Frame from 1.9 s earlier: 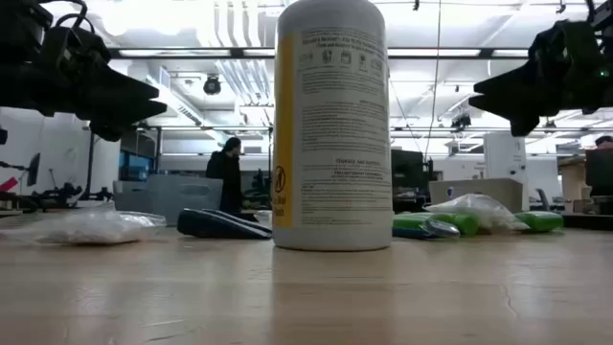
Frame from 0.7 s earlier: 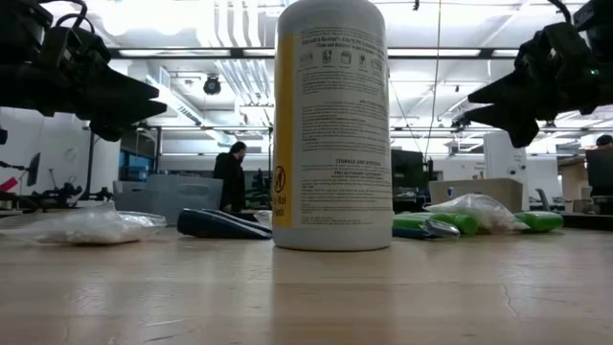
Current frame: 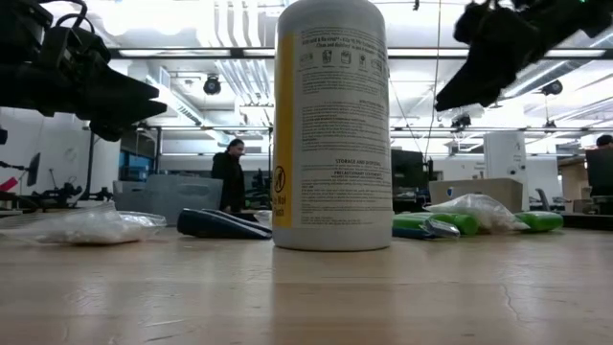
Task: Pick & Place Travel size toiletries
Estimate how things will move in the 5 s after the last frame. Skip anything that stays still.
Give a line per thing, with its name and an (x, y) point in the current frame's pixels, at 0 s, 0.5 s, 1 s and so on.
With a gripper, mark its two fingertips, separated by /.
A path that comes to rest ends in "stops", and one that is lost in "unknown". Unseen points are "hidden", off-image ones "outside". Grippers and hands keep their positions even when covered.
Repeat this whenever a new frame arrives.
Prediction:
clear bag of white cotton balls: (478, 213) (478, 213) (478, 213) (480, 216) (477, 205) (471, 185) (463, 161) (453, 136) (447, 139) (447, 147) (457, 153)
robot's right gripper: (436, 102)/(434, 109) (430, 116)/(427, 122) (458, 162)/(455, 164) (463, 203)/(459, 201) (469, 225)/(466, 224) (459, 199)/(459, 199) (447, 150)/(447, 151) (439, 123)/(439, 123) (433, 131)/(433, 131) (437, 140)/(437, 140) (448, 145)/(448, 145)

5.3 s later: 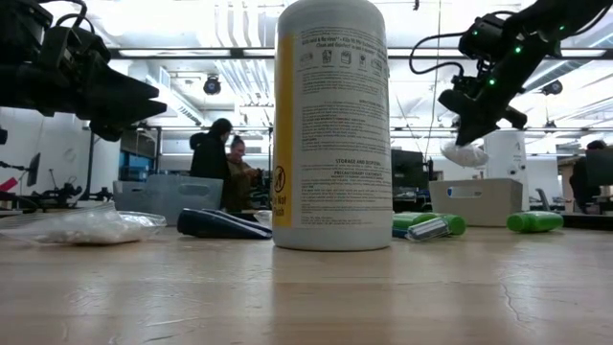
clear bag of white cotton balls: (465, 154) (467, 156) (466, 191) (466, 199) stops
robot's right gripper: (458, 146)/(458, 146) (461, 151)/(461, 151) (466, 184)/(466, 184) (463, 183)/(469, 183) (449, 158)/(463, 161) (433, 137)/(444, 142) (405, 133)/(415, 140) (379, 137)/(389, 144) (357, 160)/(365, 162) (360, 185)/(367, 186) (366, 198)/(372, 198)

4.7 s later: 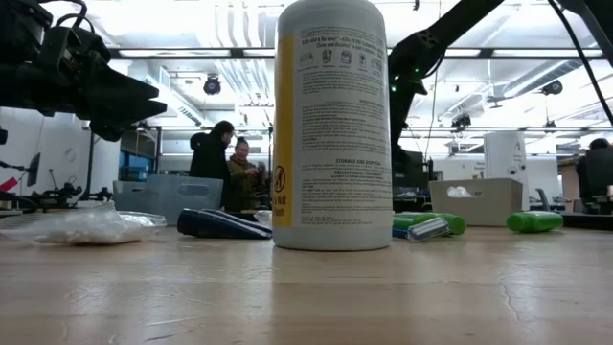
clear bag of white toiletries: hidden hidden hidden hidden hidden hidden hidden (430, 131) (445, 151) (460, 177) (454, 186)
robot's right gripper: (363, 190)/(370, 191) (364, 200)/(370, 200) (376, 214)/(380, 214) (371, 199)/(371, 199) (362, 154)/(362, 154) (368, 109)/(368, 109) (392, 103)/(392, 103) (425, 116)/(425, 116) (459, 148)/(459, 148) (467, 174)/(467, 174) (462, 185)/(462, 185)

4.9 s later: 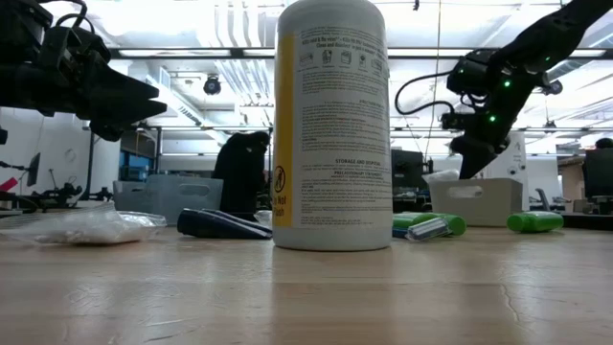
clear bag of white toiletries: (453, 185) (458, 190) (462, 195) stops
robot's right gripper: (461, 182)/(461, 182) (461, 189)/(463, 187) (449, 176)/(454, 174) (433, 142)/(440, 144) (424, 108)/(433, 112) (418, 106)/(426, 115) (429, 123)/(433, 132) (474, 129)/(466, 137) (496, 133)/(473, 142) (523, 176)/(494, 183) (524, 202)/(500, 203)

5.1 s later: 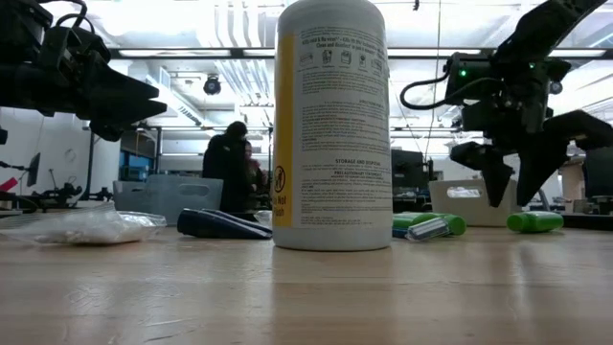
small green bottle: (535, 221) (535, 221) (536, 221) (540, 221) (542, 221) (538, 210) (517, 188) (505, 160) (520, 129) (534, 98) hidden
robot's right gripper: (519, 204)/(495, 205) (523, 217)/(497, 216) (523, 221)/(501, 220) (524, 234)/(501, 233) (516, 231)/(504, 230) (505, 217)/(495, 217) (486, 165)/(477, 167) (478, 133)/(471, 137) (491, 103)/(481, 109) (518, 50)/(500, 57) (599, 1)/(567, 13)

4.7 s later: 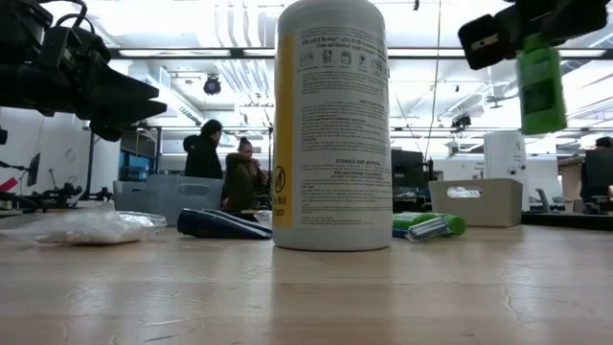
robot's right gripper: (545, 34)/(522, 42) outside outside outside outside outside outside outside outside outside outside/(608, 52)

